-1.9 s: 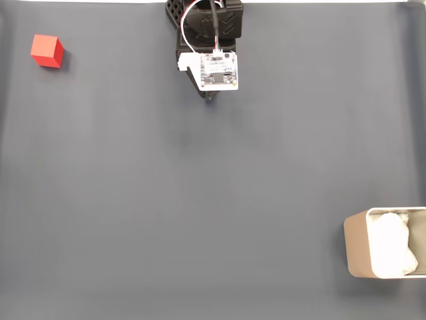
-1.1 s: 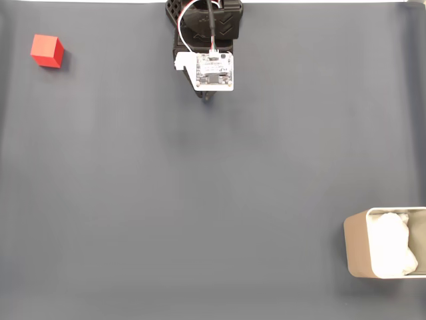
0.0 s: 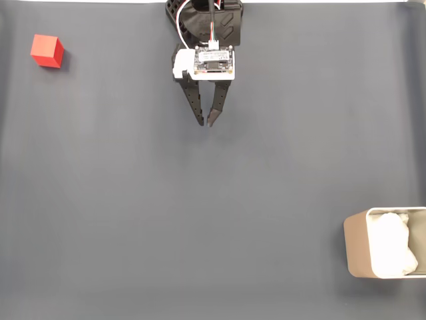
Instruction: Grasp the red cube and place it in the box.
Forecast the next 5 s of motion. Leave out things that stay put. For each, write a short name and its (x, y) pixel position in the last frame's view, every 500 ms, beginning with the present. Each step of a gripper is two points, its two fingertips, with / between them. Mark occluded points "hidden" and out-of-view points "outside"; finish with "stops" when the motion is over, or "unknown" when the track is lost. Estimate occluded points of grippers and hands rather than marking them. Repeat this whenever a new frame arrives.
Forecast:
black robot gripper: (202, 125)/(209, 126) (204, 128)/(212, 129) (182, 132)/(190, 134) (133, 122)/(140, 127) (80, 92)/(84, 98) (55, 59)/(57, 66) (58, 46)/(57, 54) (65, 39)/(63, 53) (65, 36)/(63, 63) (57, 39)/(51, 75) (52, 36)/(45, 70)

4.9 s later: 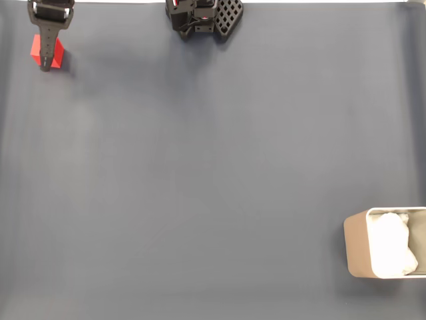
red cube: (47, 51) (47, 51) (47, 51) (47, 51) (47, 53) (45, 57) (44, 61) (43, 66) (42, 69) (42, 73) (41, 77)
black robot gripper: (53, 36)/(45, 71) (52, 37)/(43, 69) (55, 43)/(49, 77) (59, 49)/(54, 84) (60, 53)/(56, 90) (57, 57)/(52, 93) (54, 61)/(48, 97) (52, 64)/(44, 101) (49, 68)/(40, 105) (47, 70)/(36, 108) (44, 73)/(32, 112)

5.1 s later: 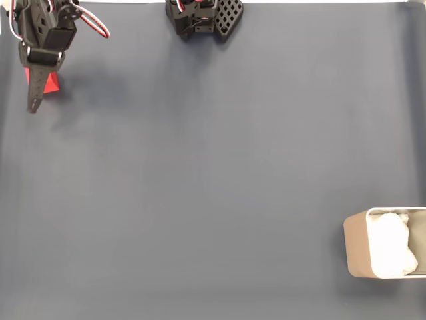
red cube: (41, 77) (41, 78) (41, 78) (41, 76) (47, 94) (50, 145) (140, 199) (239, 197) (339, 195) (401, 208) (416, 225)
black robot gripper: (44, 73)/(31, 113) (55, 75)/(47, 113) (51, 74)/(45, 97) (46, 71)/(41, 93) (48, 87)/(52, 111) (42, 137)/(61, 166) (124, 197)/(162, 213) (222, 202)/(260, 202) (320, 206)/(357, 191) (384, 223)/(416, 200) (402, 240)/(425, 216)

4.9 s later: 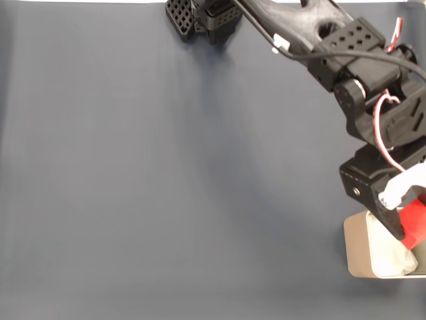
red cube: (415, 223) (416, 230) (414, 236) (395, 244) (385, 241) (382, 237) stops
black robot gripper: (401, 239)/(425, 215) (404, 246)/(425, 221) (402, 251)/(425, 227) (401, 250)/(425, 216) (408, 252)/(425, 219) (414, 256)/(425, 237) (400, 261)/(410, 255) (297, 232)/(306, 229) (228, 183)/(237, 183) (206, 143)/(214, 144) (210, 130)/(217, 131)

